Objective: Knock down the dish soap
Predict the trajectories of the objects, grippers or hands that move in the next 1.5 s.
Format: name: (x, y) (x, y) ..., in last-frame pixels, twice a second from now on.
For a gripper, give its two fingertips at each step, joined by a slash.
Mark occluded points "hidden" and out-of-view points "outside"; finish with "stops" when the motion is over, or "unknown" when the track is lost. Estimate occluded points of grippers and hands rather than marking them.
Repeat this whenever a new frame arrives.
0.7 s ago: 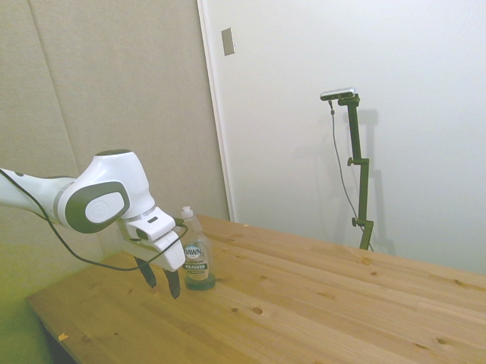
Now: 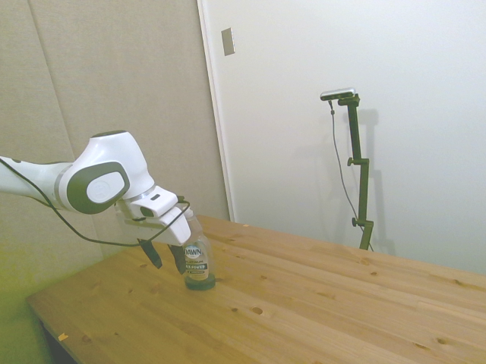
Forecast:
gripper: (182, 266)/(160, 261) (185, 255)/(173, 253) (189, 245)/(185, 244) (199, 237)/(199, 237)

